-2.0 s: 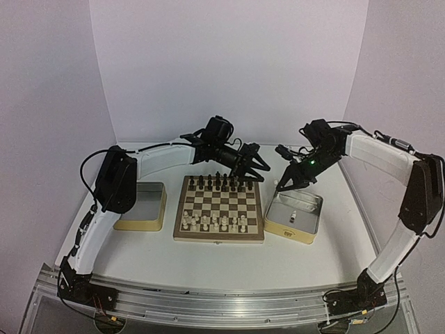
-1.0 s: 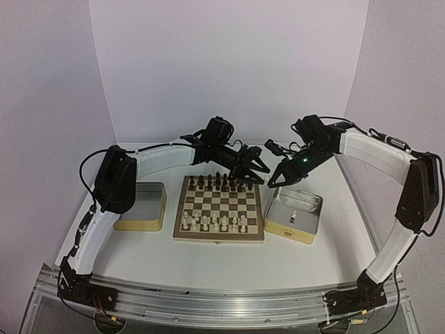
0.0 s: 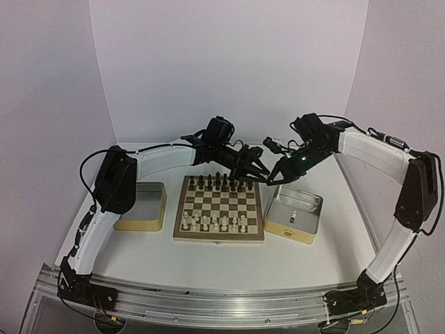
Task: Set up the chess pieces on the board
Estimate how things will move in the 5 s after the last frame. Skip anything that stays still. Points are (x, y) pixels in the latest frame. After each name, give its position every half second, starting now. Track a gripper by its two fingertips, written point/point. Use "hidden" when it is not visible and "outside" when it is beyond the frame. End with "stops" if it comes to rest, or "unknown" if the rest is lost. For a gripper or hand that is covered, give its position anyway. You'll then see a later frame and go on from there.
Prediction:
robot's left gripper: (266, 180)/(269, 173) (265, 182)/(269, 173) (265, 181)/(268, 175) (264, 179)/(267, 174) (261, 179)/(266, 171) (259, 181)/(264, 174) (258, 183)/(263, 176) (259, 183)/(263, 176) (259, 183)/(264, 177) (261, 185)/(264, 179) (261, 183)/(263, 181)

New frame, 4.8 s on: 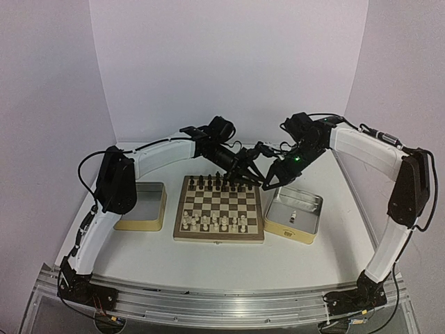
white chess pawn: (261, 184) (261, 184) (252, 168) (253, 161) (253, 155) (254, 148) (253, 148) (253, 148) (252, 149) (252, 152) (260, 153)
robot's left gripper: (261, 184)/(263, 181) (261, 182)/(263, 179) (249, 169)/(251, 166) (252, 156)/(253, 153) (254, 150)/(254, 147) (254, 149)/(254, 145) (253, 148)/(254, 145) (253, 148)/(254, 145) (252, 149)/(253, 146) (250, 158)/(252, 146) (217, 141)/(222, 130)
robot's right gripper: (264, 188)/(265, 188) (262, 187)/(269, 184) (269, 168)/(275, 165) (261, 153)/(266, 154) (258, 151)/(262, 152) (257, 151)/(259, 152) (256, 151)/(257, 151) (254, 150)/(256, 150) (255, 150)/(256, 150) (254, 153)/(255, 153) (266, 152)/(268, 152)

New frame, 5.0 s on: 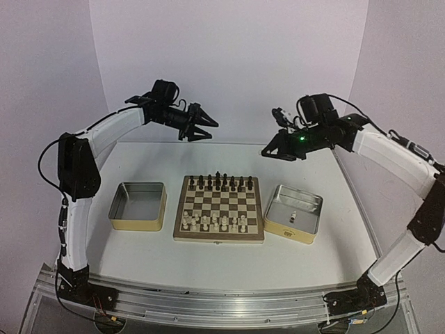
white chess pawn: (261, 153) (252, 204) (253, 214) (253, 220) stops
robot's left gripper: (212, 137)/(218, 126) (195, 132)/(203, 123) (192, 134)/(201, 126) (192, 134)/(200, 126) (191, 134)/(200, 125) (191, 132)/(199, 124) (191, 132)/(199, 124) (191, 132)/(199, 124) (191, 132)/(200, 124) (197, 137)/(205, 129) (200, 138)/(208, 130)
robot's right gripper: (263, 154)/(265, 155) (254, 203)/(257, 202) (254, 216)/(257, 216) (253, 218)/(256, 218) (253, 220)/(256, 220) (252, 220)/(255, 219) (249, 218)/(255, 217) (246, 216)/(255, 215) (255, 194)/(268, 193) (298, 204)/(308, 206) (291, 210)/(299, 212)

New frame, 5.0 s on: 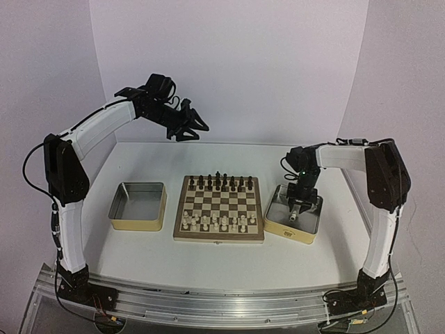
white chess rook: (293, 217) (293, 219) (288, 186) (263, 158) (248, 148) (241, 144) (240, 144) (239, 145) (239, 146) (240, 148) (239, 152)
robot's left gripper: (200, 138)/(208, 130) (201, 141)/(210, 133) (203, 142)/(216, 130) (213, 155)/(221, 140) (227, 151)/(231, 135) (235, 162)/(237, 146) (237, 154)/(237, 142) (238, 151)/(238, 143) (239, 148)/(239, 143) (239, 147)/(239, 144) (238, 158)/(238, 155)
robot's right gripper: (291, 210)/(299, 212) (293, 215)/(295, 215) (289, 189)/(291, 190) (258, 146)/(259, 148) (244, 142)/(245, 145) (242, 139)/(243, 141) (240, 142)/(241, 144) (240, 142)/(240, 144) (239, 141)/(240, 144) (239, 139)/(240, 145) (248, 139)/(252, 153)

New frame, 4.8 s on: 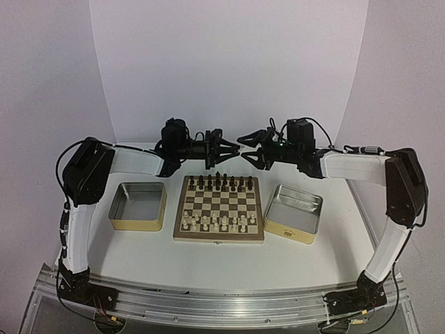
white chess rook: (240, 149) (238, 156) (237, 169) (238, 180) (239, 179) (240, 175) (241, 172) stops
robot's left gripper: (238, 152)/(239, 148) (235, 165)/(235, 162) (229, 177)/(229, 174) (235, 183)/(236, 180) (235, 181)/(236, 178) (236, 176)/(236, 175) stops
robot's right gripper: (240, 140)/(243, 154) (263, 145)/(263, 156) (275, 162)/(274, 158) (257, 174)/(254, 168) (252, 155)/(250, 159) (251, 156)/(253, 172) (246, 167)/(247, 180) (243, 168)/(244, 178) (243, 168)/(243, 176) (242, 167)/(241, 176) (239, 160)/(237, 170)

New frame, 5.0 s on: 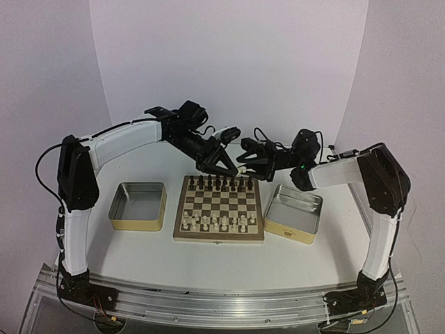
white chess rook: (241, 170) (240, 169) (239, 168) (239, 167) (238, 167) (237, 166) (234, 166) (232, 166) (232, 166) (226, 141) (222, 119)
robot's left gripper: (236, 175)/(237, 174) (233, 173)/(234, 171) (233, 172)/(234, 171) (233, 172)/(234, 170) (233, 171)/(233, 170) (232, 171)/(233, 169) (232, 171)/(232, 169) (230, 172)/(233, 166) (215, 163)/(222, 153) (205, 141)/(215, 132) (182, 103)/(196, 93)
robot's right gripper: (238, 161)/(237, 171) (241, 165)/(240, 175) (241, 164)/(240, 173) (241, 165)/(240, 170) (240, 164)/(239, 170) (238, 165)/(238, 169) (238, 165)/(238, 168) (237, 165)/(237, 167) (238, 166)/(238, 168) (234, 146)/(234, 147) (228, 120)/(228, 120)

